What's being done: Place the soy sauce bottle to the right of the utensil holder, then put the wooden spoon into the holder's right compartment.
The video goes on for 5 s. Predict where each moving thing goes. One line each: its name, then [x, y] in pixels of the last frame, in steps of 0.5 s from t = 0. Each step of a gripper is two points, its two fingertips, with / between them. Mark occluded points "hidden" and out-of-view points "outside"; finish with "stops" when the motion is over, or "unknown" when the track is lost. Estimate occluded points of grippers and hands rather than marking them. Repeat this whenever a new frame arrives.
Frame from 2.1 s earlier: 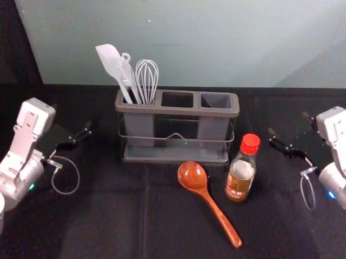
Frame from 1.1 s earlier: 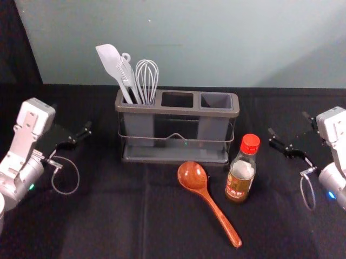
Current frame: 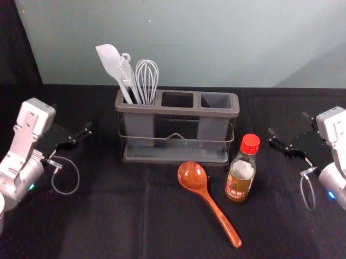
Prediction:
robot's right gripper: [270, 132]/[302, 116] [270, 132]/[302, 116] [270, 132]/[302, 116] [270, 132]/[302, 116] [289, 140]/[323, 124] [289, 163]/[320, 144] [260, 169]/[287, 145] [234, 157]/[260, 133] [228, 155]/[254, 132] [230, 148]/[251, 132] [236, 146]/[246, 138]

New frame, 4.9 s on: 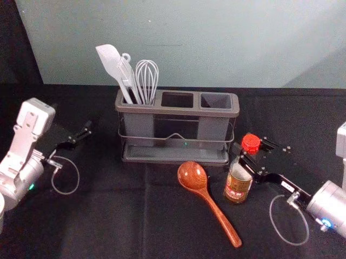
soy sauce bottle with red cap: [242, 170] [254, 153] [262, 139] [263, 131] [258, 126] [253, 126] [251, 126] [248, 129] stops
robot's right gripper: [235, 148]/[246, 139] [249, 126]/[260, 117] [261, 115]/[272, 106] [263, 105]/[274, 98] [254, 101]/[264, 96] [251, 101]/[261, 96] [247, 100]/[259, 95] [250, 90]/[276, 79] [229, 137]/[256, 116] [206, 181]/[230, 155] [201, 182]/[224, 156]

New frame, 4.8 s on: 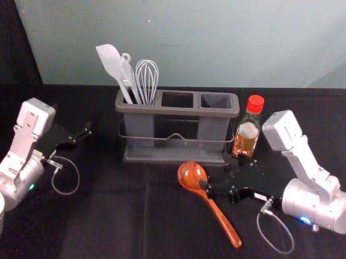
wooden spoon: [208, 200] [208, 200] [208, 200] [208, 200] [208, 200] [208, 200] [208, 200] [208, 199] [214, 188] [222, 168] [230, 148]
robot's right gripper: [202, 185]/[224, 159] [201, 178]/[224, 153] [201, 178]/[224, 153] [194, 181]/[219, 159] [182, 181]/[207, 161] [177, 185]/[202, 166] [176, 186]/[201, 168] [179, 184]/[201, 169] [181, 176]/[203, 158] [193, 140]/[219, 118] [206, 111]/[238, 90]

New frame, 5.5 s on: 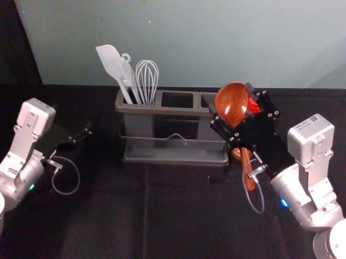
wooden spoon: [238, 128] [242, 129] [224, 80] [210, 45] [207, 45] [213, 66] [214, 85] [212, 99] [208, 99] stops
robot's right gripper: [211, 108]/[244, 88] [216, 107]/[248, 88] [205, 54]/[240, 32] [178, 19]/outside [182, 22]/[215, 3] [189, 45]/[220, 28] [191, 61]/[221, 45] [192, 51]/[230, 33] [210, 57]/[250, 39] [262, 65]/[306, 48] [283, 103]/[321, 91]

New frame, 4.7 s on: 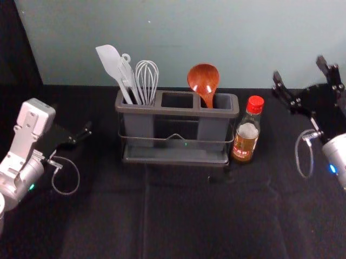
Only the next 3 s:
robot's right gripper: [276, 77]/[317, 61] [282, 119]/[317, 107] [270, 126]/[301, 110] stops

